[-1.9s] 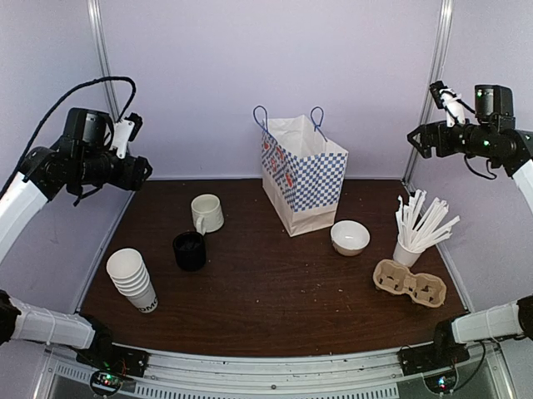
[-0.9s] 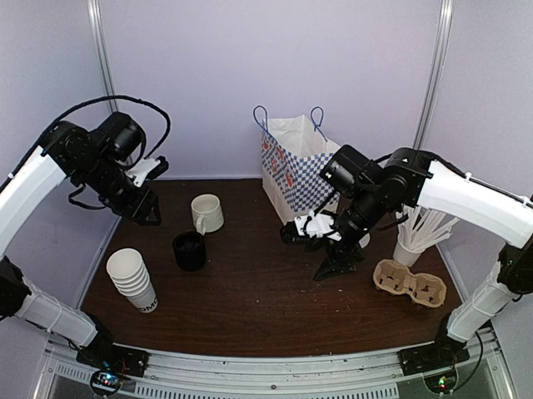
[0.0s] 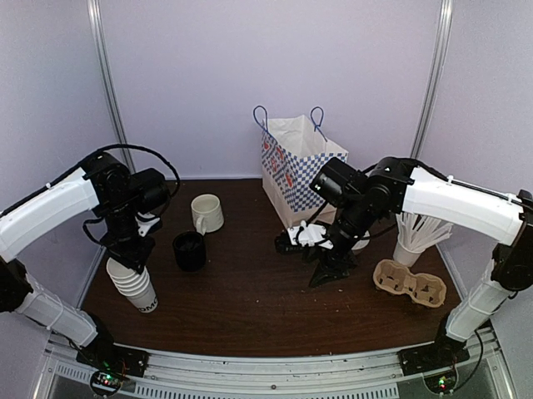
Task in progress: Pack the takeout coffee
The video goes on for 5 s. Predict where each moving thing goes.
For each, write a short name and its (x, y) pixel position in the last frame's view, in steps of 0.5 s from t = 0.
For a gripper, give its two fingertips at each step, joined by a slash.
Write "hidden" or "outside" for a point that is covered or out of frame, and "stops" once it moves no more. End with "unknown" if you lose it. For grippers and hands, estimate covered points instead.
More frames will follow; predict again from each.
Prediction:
white paper cup: (131, 277) (129, 277) (133, 257) (141, 224) (156, 213) (158, 214) (155, 208) (155, 197) (158, 201) (163, 206) (161, 199)
stack of white paper cups: (134, 283) (133, 283) (137, 264) (144, 230) (159, 219) (161, 219) (158, 214) (159, 204) (162, 207) (167, 213) (169, 215)
robot's left gripper: (131, 266)/(141, 271) (134, 269)/(137, 271) (140, 249)/(140, 249) (150, 214)/(150, 214) (164, 205)/(164, 205) (165, 205)/(167, 206) (160, 198)/(160, 198) (162, 189)/(162, 190) (168, 195)/(169, 196) stops

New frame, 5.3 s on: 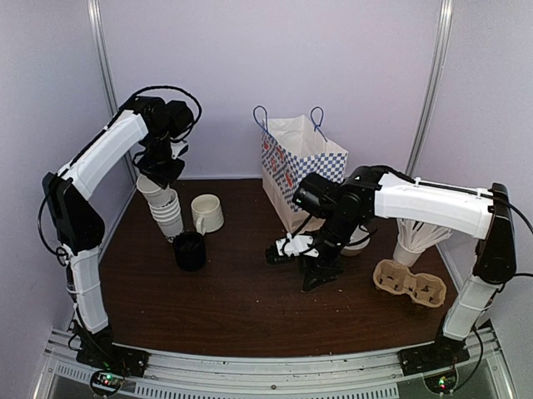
white paper cup: (157, 191) (173, 167) (238, 248) (254, 270) (257, 276) (263, 280) stops
robot's left gripper: (164, 187)/(165, 187) (168, 160)/(168, 160) (237, 242)/(237, 242) (257, 275)/(257, 275) (258, 280)/(258, 280) (264, 282)/(264, 283) (264, 267)/(267, 281) (187, 218)/(198, 228) (192, 237)/(207, 249) (192, 243)/(201, 250) (196, 246)/(200, 249)
robot's right gripper: (305, 290)/(301, 275) (315, 258)/(315, 243) (339, 255)/(342, 246) (337, 251)/(341, 241) (337, 251)/(341, 241) (336, 252)/(340, 242) stops

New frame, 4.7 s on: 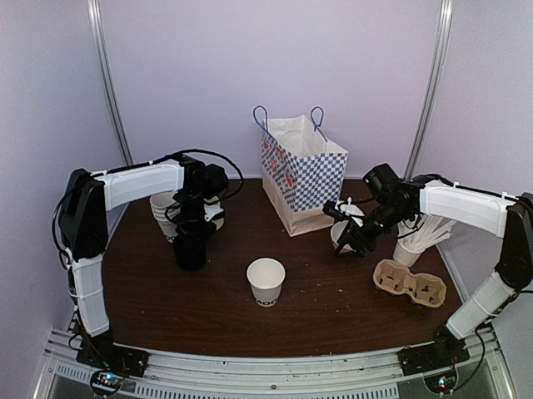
black plastic lid: (189, 244) (189, 244) (201, 186) (239, 156) (251, 139) (257, 139) (258, 139) (256, 144) (264, 175) (277, 221) (280, 239)
robot's left gripper: (192, 244)/(200, 250) (195, 247)/(199, 249) (209, 188)/(213, 189) (244, 156)/(246, 155) (253, 136)/(254, 136) (260, 140)/(261, 140) (260, 139)/(261, 139) (260, 141)/(262, 141) (214, 168)/(226, 179) (206, 241)/(220, 246) (235, 274)/(247, 277)
robot's right gripper: (335, 255)/(339, 244) (334, 257)/(338, 245) (328, 236)/(331, 225) (294, 167)/(301, 164) (264, 138)/(270, 149) (263, 121)/(265, 137) (261, 129)/(262, 144) (258, 130)/(258, 143) (267, 169)/(275, 165) (279, 228)/(281, 206) (282, 254)/(280, 230)

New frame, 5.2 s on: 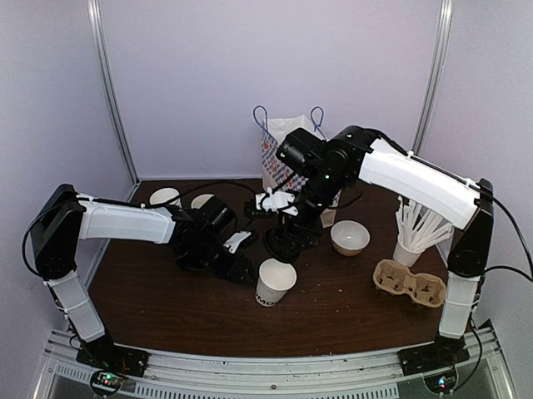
white paper cup: (274, 282) (302, 289) (309, 286) (311, 279) (312, 273) (310, 271) (304, 273) (304, 272) (312, 271) (330, 277) (340, 285)
black plastic lid: (281, 246) (283, 255) (315, 252) (347, 251) (372, 251) (369, 253) (365, 251) (356, 245) (351, 242) (349, 242) (353, 245)
robot's left gripper: (244, 281)/(255, 284) (248, 280)/(260, 283) (246, 266)/(258, 280) (295, 250)/(298, 274) (304, 260)/(306, 287) (298, 266)/(302, 289) (289, 271)/(293, 292) (295, 269)/(301, 291) (307, 272)/(314, 294) (293, 280)/(301, 305) (292, 259)/(305, 287)
robot's right gripper: (283, 255)/(281, 231) (284, 263)/(280, 240) (313, 268)/(310, 245) (366, 255)/(367, 234) (373, 258)/(375, 237) (369, 260)/(372, 240) (365, 258)/(368, 239) (356, 247)/(359, 230) (353, 246)/(356, 230) (350, 246)/(354, 231) (356, 249)/(360, 232)

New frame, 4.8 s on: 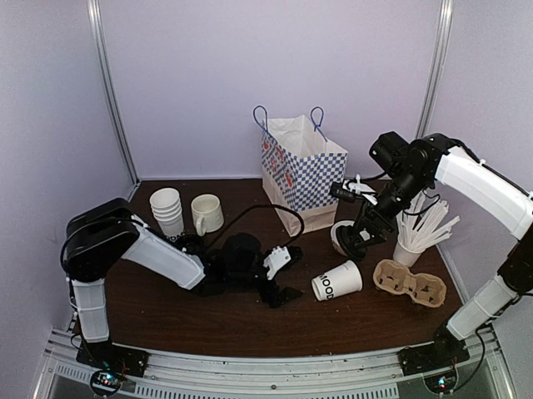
white paper cup: (338, 281) (343, 293) (346, 300) (345, 299) (343, 292) (339, 284) (333, 279) (329, 280) (319, 286) (298, 285) (286, 290)
black plastic lid: (350, 244) (359, 249) (316, 256) (309, 267) (308, 269) (308, 270) (308, 270) (308, 270) (308, 270) hidden hidden
robot's left gripper: (291, 268)/(302, 294) (285, 261)/(297, 287) (245, 246)/(265, 270) (239, 245)/(260, 268) (240, 243)/(261, 265) (247, 243)/(268, 266) (246, 245)/(268, 268) (246, 250)/(267, 272) (234, 238)/(256, 260) (211, 221)/(237, 243) (200, 220)/(228, 242)
robot's right gripper: (351, 247)/(355, 232) (358, 254)/(362, 236) (310, 264)/(315, 246) (305, 272)/(312, 251) (337, 257)/(346, 236) (362, 283)/(370, 267) (344, 286)/(350, 277) (339, 282)/(340, 280) (330, 292)/(330, 292) (312, 284)/(312, 284) (297, 295)/(297, 294)

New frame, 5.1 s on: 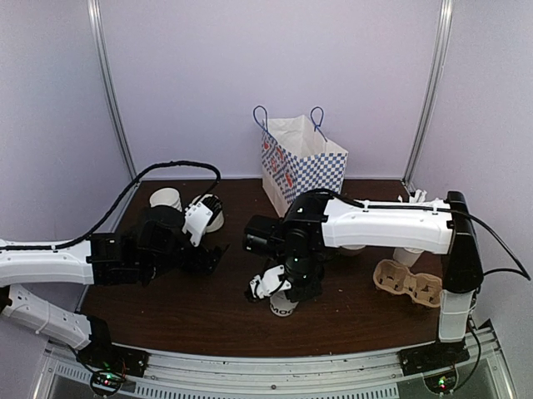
black plastic lid: hidden hidden (308, 270) (308, 270) (308, 272) (309, 269) (313, 253) (296, 270) (288, 274) (285, 280) (284, 283)
robot's left gripper: (200, 222)/(227, 244) (202, 224)/(229, 247) (204, 225)/(231, 247) (210, 226)/(237, 249) (214, 227)/(240, 249) (214, 227)/(241, 249) (215, 229)/(241, 251) (205, 225)/(234, 243) (190, 228)/(220, 244) (187, 230)/(217, 245) (187, 230)/(217, 246)
robot's right gripper: (299, 297)/(296, 290) (302, 296)/(297, 281) (325, 255)/(328, 233) (309, 271)/(315, 247) (305, 283)/(309, 258) (306, 281)/(310, 261) (314, 252)/(318, 230) (297, 278)/(297, 254) (290, 285)/(288, 261) (288, 290)/(285, 265) (286, 293)/(283, 268)

